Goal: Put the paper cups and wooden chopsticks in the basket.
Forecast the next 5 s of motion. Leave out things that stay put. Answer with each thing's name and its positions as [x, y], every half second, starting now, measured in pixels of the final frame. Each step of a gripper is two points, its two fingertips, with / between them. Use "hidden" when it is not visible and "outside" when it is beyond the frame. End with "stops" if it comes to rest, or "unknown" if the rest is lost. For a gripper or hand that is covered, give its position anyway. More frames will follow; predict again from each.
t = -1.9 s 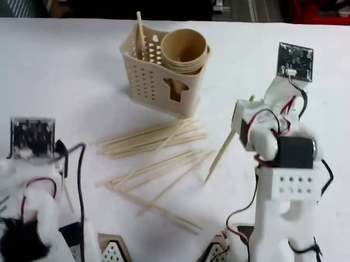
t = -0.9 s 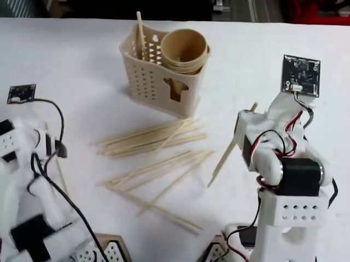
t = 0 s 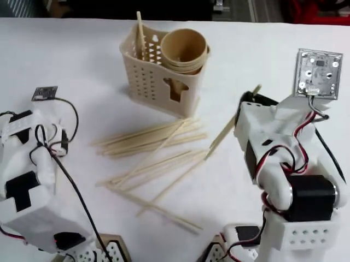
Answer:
wooden chopstick: [233, 123] [219, 100] [205, 57] [187, 25] [172, 15] [163, 15] [153, 15] [148, 27] [145, 42] [144, 48] [144, 48]
wooden chopstick: [234, 118] [219, 96] [205, 51] [185, 17] [170, 7] [159, 7] [149, 8] [145, 22] [142, 41] [141, 48] [142, 48]
wooden chopstick: [55, 163] hidden [42, 150] [39, 133] [38, 121] [38, 121] [38, 121] [38, 121] [38, 121] [38, 121] [40, 105]
left gripper: [54, 154]/[60, 154] [37, 123]/[43, 123] [36, 127]/[41, 127] [35, 123]/[40, 123] [35, 120]/[40, 120] [35, 120]/[40, 120] [35, 120]/[40, 120] [35, 120]/[40, 120] [35, 120]/[40, 120] [35, 120]/[40, 120] [38, 111]/[45, 111]
right gripper: [247, 92]/[255, 94] [232, 72]/[241, 74] [220, 22]/[230, 23] [199, 1]/[210, 1] [181, 0]/[191, 0] [168, 0]/[177, 0] [156, 0]/[164, 0] [153, 7]/[164, 7] [152, 16]/[169, 16] [153, 49]/[173, 46] [162, 99]/[181, 92]

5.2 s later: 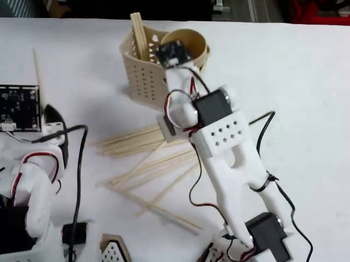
wooden chopstick: [42, 94] [57, 72] [73, 49] [89, 27] hidden [131, 22] [148, 58] [154, 72] stops
left gripper: [40, 105]/[48, 104] [56, 79]/[63, 78] [71, 53]/[78, 52] [86, 27]/[94, 26] [112, 0]/[118, 0] [128, 7]/[143, 8] [106, 32]/[128, 33] [100, 71]/[122, 76] [116, 111]/[134, 122] [141, 145]/[153, 161] [150, 150]/[160, 166]
right gripper: [167, 120]/[185, 112] [169, 131]/[186, 123] [172, 142]/[187, 134] [174, 153]/[189, 145] [174, 153]/[189, 145] [173, 153]/[188, 145] [175, 152]/[190, 144] [184, 148]/[200, 143] [202, 141]/[219, 138] [223, 131]/[242, 131] [227, 130]/[246, 131]

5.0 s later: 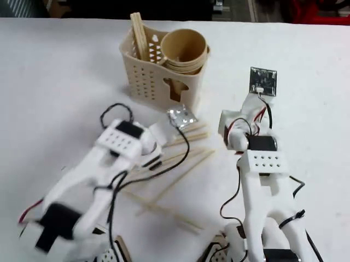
wooden chopstick: [150, 155] [150, 157] hidden hidden hidden [156, 41] [139, 19] [147, 9] hidden hidden [151, 52]
wooden chopstick: [144, 168] [144, 168] hidden hidden hidden [162, 39] [143, 17] [151, 9] hidden hidden [153, 53]
wooden chopstick: [155, 207] [155, 207] [155, 211] [155, 215] stops
wooden chopstick: [155, 168] [150, 172] [145, 176] [139, 181] [137, 182] stops
left gripper: [150, 150]/[160, 166] [157, 161]/[162, 170] [153, 151]/[158, 158] [148, 141]/[153, 146] [145, 106]/[151, 110] [150, 46]/[156, 49] [145, 1]/[155, 3] [145, 3]/[156, 4] [139, 16]/[152, 19] [130, 40]/[149, 46] [104, 68]/[128, 75]

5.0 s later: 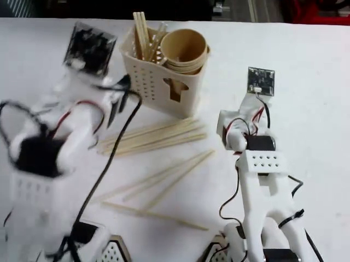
wooden chopstick: [175, 183] [175, 183] [175, 183] [179, 186] [183, 188] [188, 190] [189, 155] hidden hidden hidden hidden
wooden chopstick: [166, 175] [166, 175] [166, 175] [172, 178] [178, 181] [184, 185] [186, 152] hidden hidden hidden hidden
wooden chopstick: [155, 216] [155, 216] [155, 216] [156, 224] [157, 231] [157, 239] stops
left gripper: [104, 68]/[128, 75] [57, 110]/[86, 110] [66, 133]/[91, 132] [64, 134]/[89, 133] [63, 135]/[88, 134] stops
right gripper: [226, 130]/[245, 131] [220, 128]/[240, 127] [197, 156]/[215, 153] [198, 155]/[213, 153] [199, 154]/[210, 154] [201, 153]/[207, 154] [197, 122]/[203, 124] [186, 89]/[192, 90] [169, 54]/[176, 54] [153, 19]/[160, 17] [152, 21]/[169, 20]

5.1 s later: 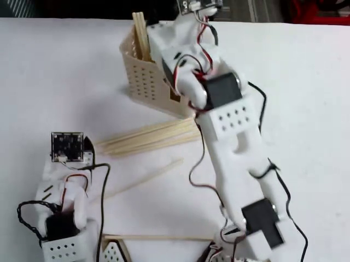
wooden chopstick: [137, 182] [137, 182] [137, 182] [137, 182] [137, 182] [136, 186] [135, 193] stops
wooden chopstick: [159, 146] [159, 146] [159, 146] [159, 146] [160, 147] [162, 155] [164, 169] [164, 171] stops
wooden chopstick: [149, 145] [149, 145] [149, 145] [149, 145] [149, 146] [148, 152] [148, 163] stops
wooden chopstick: [154, 139] [154, 139] [154, 139] [154, 139] [153, 141] [152, 150] [150, 161] stops
left gripper: [62, 137]/[87, 136] [60, 137]/[85, 136] [50, 138]/[74, 135] [46, 139]/[71, 135] stops
right gripper: [151, 22]/[171, 21] [163, 93]/[181, 85] [155, 141]/[169, 130] [138, 157]/[149, 145] [128, 157]/[137, 147] [126, 157]/[133, 149] [126, 162]/[132, 155] [125, 162]/[130, 156] [127, 162]/[132, 155] [129, 162]/[134, 155] [131, 161]/[136, 153]

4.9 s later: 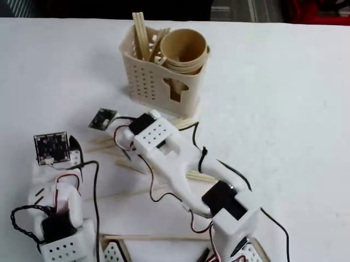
wooden chopstick: [153, 165] [146, 159] [144, 151] [152, 143] [159, 121] [149, 72] [148, 55] [149, 48] [150, 44] [151, 51] [151, 55]
right gripper: [130, 162]/[136, 154] [132, 157]/[137, 151] [136, 150]/[140, 145] [143, 139]/[148, 135] [150, 115]/[156, 112] [138, 60]/[147, 58] [135, 41]/[146, 39] [135, 32]/[147, 31] [144, 35]/[158, 33] [186, 85]/[203, 81] [211, 115]/[230, 109]

